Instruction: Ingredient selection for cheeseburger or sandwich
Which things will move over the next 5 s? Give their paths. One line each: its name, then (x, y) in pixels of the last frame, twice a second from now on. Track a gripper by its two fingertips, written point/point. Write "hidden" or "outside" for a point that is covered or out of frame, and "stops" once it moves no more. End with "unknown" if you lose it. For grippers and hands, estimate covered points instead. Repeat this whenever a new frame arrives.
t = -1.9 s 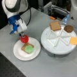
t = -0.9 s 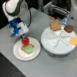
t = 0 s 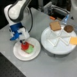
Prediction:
red tomato slice: (25, 46) (25, 46) (25, 48) (27, 51) stops
gripper: (24, 45)/(24, 45) (24, 45)/(24, 45) (24, 45)/(25, 45) (22, 45)/(26, 44) (21, 42)/(26, 42) (23, 37)/(28, 37) (29, 31)/(33, 32) (39, 29)/(45, 29) (49, 28)/(57, 30) (56, 32)/(66, 35) (58, 33)/(69, 37)

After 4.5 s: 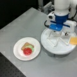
yellow cheese slice: (74, 41) (74, 41) (74, 41) (74, 41) (74, 41) (74, 41) (74, 41) (74, 41) (74, 41) (74, 38) (73, 35)
gripper: (56, 32)/(66, 35) (58, 33)/(69, 37) (56, 34)/(66, 38) (53, 35)/(63, 38) (52, 35)/(62, 39) (52, 35)/(62, 39) (52, 36)/(62, 38) (51, 37)/(61, 38) (51, 37)/(61, 38) (51, 38)/(62, 37) (52, 40)/(61, 37)

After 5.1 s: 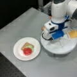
gripper: (52, 40)/(61, 37) (53, 40)/(62, 36) (54, 37)/(63, 33) (55, 35)/(65, 32) (51, 25)/(63, 26) (49, 20)/(59, 24) (44, 16)/(52, 20) (41, 18)/(48, 19) (40, 22)/(46, 22) (40, 25)/(45, 23) (40, 26)/(45, 24)

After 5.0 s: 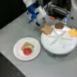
bread slice: (47, 29) (47, 29) (47, 29) (47, 29) (47, 29) (47, 29) (47, 29) (47, 29) (47, 29) (48, 28) (48, 26)
gripper: (40, 26)/(45, 24) (41, 29)/(46, 26) (41, 30)/(46, 27) (42, 30)/(47, 27) (42, 30)/(47, 27) (42, 30)/(47, 26) (43, 29)/(47, 27) (45, 28)/(46, 27) (45, 27)/(46, 27) (45, 26)/(45, 25) (45, 24)/(46, 23)

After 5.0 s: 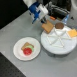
red tomato slice: (27, 51) (27, 51) (27, 51) (27, 51) (27, 51) (27, 51) (27, 51) (27, 51) (27, 53) (26, 54) (25, 55)
bread slice: (48, 26) (45, 22) (40, 26) (34, 32) (27, 38) (28, 41) (28, 44) (28, 46) (32, 48) (36, 50) (36, 50)
gripper: (45, 24)/(46, 23) (44, 20)/(44, 19) (38, 20)/(39, 19) (30, 29)/(31, 29) (24, 35)/(25, 35) (26, 40)/(26, 40) (26, 43)/(27, 42) (26, 43)/(27, 43) (26, 43)/(26, 43) (24, 43)/(27, 42) (24, 43)/(28, 41)

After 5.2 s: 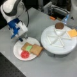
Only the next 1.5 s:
gripper: (23, 41)/(27, 39) (21, 34)/(25, 32) (26, 22)/(32, 24) (38, 17)/(46, 21)

